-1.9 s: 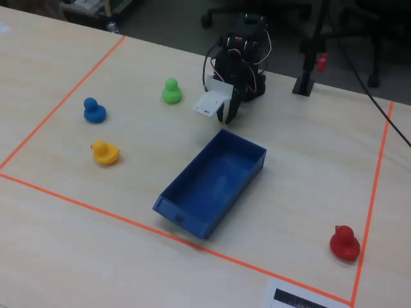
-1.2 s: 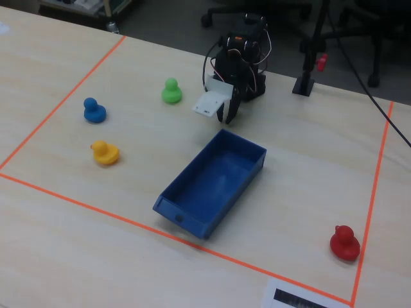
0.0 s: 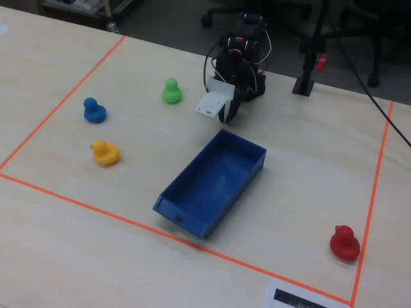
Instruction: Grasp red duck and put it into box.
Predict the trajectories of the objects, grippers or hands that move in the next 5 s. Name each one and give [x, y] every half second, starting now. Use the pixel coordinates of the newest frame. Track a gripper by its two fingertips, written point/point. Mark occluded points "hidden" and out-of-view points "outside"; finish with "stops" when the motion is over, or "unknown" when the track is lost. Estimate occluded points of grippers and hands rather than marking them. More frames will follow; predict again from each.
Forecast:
gripper: [223, 123]/[224, 123] [212, 108]/[213, 108] [233, 103]/[244, 103] [250, 126]/[273, 126] [292, 153]/[316, 148] [311, 181]/[334, 174] [319, 198]/[344, 190] [331, 209]/[356, 201] [342, 222]/[366, 214] [334, 233]/[357, 226] [337, 238]/[360, 231]

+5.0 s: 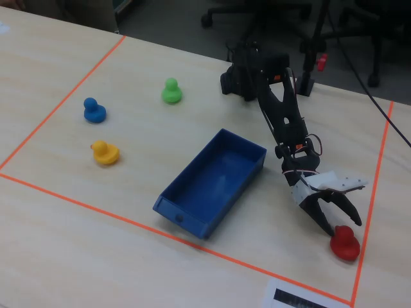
red rubber duck: [345, 244] [345, 244] [345, 244] [342, 245] [307, 223] [272, 201] [241, 170] [235, 161] [227, 162] [228, 168] [228, 175]
gripper: [336, 238]/[360, 231] [339, 241]/[362, 234] [340, 243]/[358, 237] [339, 242]/[346, 240] [316, 230]/[322, 229] [264, 193]/[271, 193] [230, 160]/[236, 160] [228, 157]/[233, 157] [217, 159]/[226, 161] [217, 149]/[226, 150] [225, 111]/[225, 111]

